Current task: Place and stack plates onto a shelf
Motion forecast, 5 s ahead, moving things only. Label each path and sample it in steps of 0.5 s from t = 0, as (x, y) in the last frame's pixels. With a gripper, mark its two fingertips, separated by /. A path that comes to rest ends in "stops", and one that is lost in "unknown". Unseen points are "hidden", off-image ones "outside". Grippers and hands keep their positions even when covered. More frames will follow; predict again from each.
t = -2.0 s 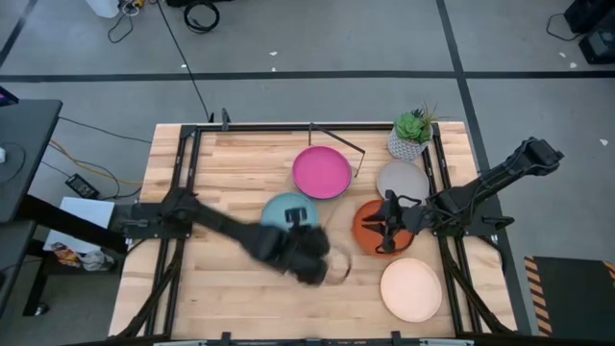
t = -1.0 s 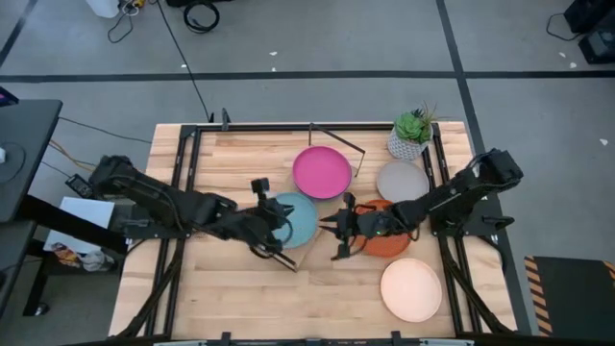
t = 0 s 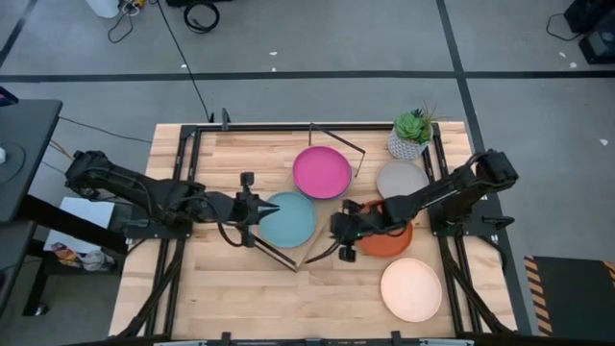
orange plate: (383, 228) (383, 229) (383, 229) (374, 225) (353, 202) (333, 180) (318, 164) (324, 172) stops
robot's left gripper: (280, 207)/(280, 209) (280, 207)/(280, 209) (280, 207)/(280, 209) (276, 216)/(276, 218) (273, 220)/(273, 222) (273, 208)/(273, 210) (270, 210)/(270, 212) stops
robot's right gripper: (330, 237)/(330, 233) (354, 250)/(357, 242) (364, 252)/(368, 244) (366, 250)/(366, 250) (339, 224)/(339, 224) (314, 190)/(314, 190) (320, 197)/(320, 196) (322, 205)/(322, 204) (334, 207)/(335, 199) (375, 212)/(378, 204) (387, 206)/(391, 200)

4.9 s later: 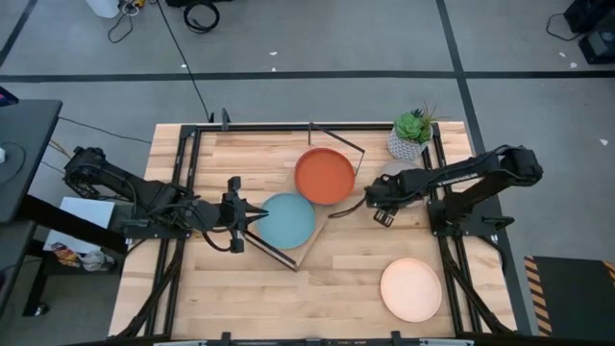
gray plate: (403, 184) (401, 192) (383, 195) (338, 200) (292, 216) (287, 220) stops
robot's right gripper: (386, 205)/(390, 199) (389, 208)/(390, 207) (379, 222)/(379, 222) (342, 233)/(342, 233) (311, 238)/(311, 237) (309, 241)/(308, 240) (307, 243)/(301, 234) (305, 236)/(300, 227) (305, 240)/(301, 231) (316, 253)/(312, 243) (372, 271)/(367, 261)

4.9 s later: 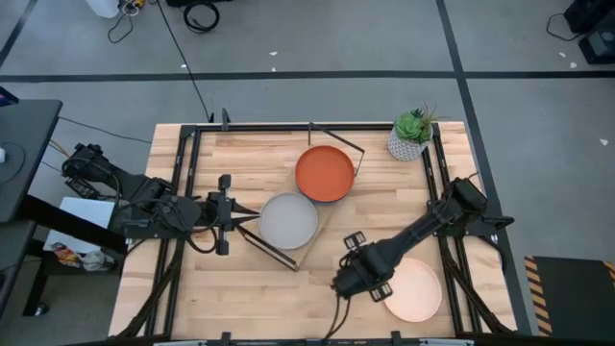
pale pink plate: (411, 289) (409, 291) (407, 293) (362, 261) (321, 209) (295, 209) (289, 221) stops
robot's left gripper: (260, 215)/(260, 217) (260, 215)/(260, 216) (260, 215)/(260, 216) (260, 214)/(260, 216) (260, 214)/(260, 216) (258, 217)/(258, 219) (255, 217)/(255, 219) (252, 224)/(252, 225) (241, 222)/(241, 222) (234, 215)/(234, 215) (233, 214)/(233, 214)
robot's right gripper: (365, 272)/(360, 262) (391, 273)/(387, 265) (392, 266)/(391, 266) (364, 232)/(364, 232) (337, 184)/(337, 184) (308, 186)/(308, 186) (300, 195)/(301, 191) (299, 212)/(299, 208) (304, 223)/(304, 219) (323, 217)/(324, 213) (353, 210)/(354, 206)

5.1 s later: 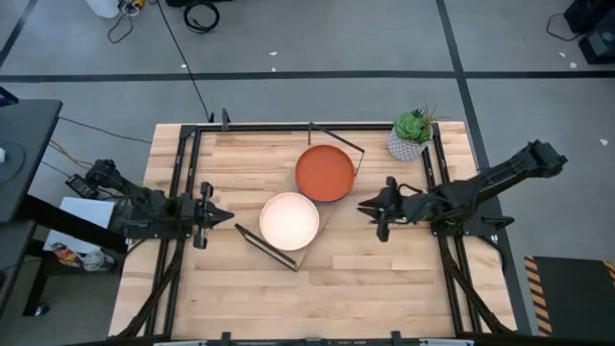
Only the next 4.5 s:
robot's right gripper: (357, 208)/(358, 205) (373, 197)/(373, 194) (378, 187)/(379, 185) stops

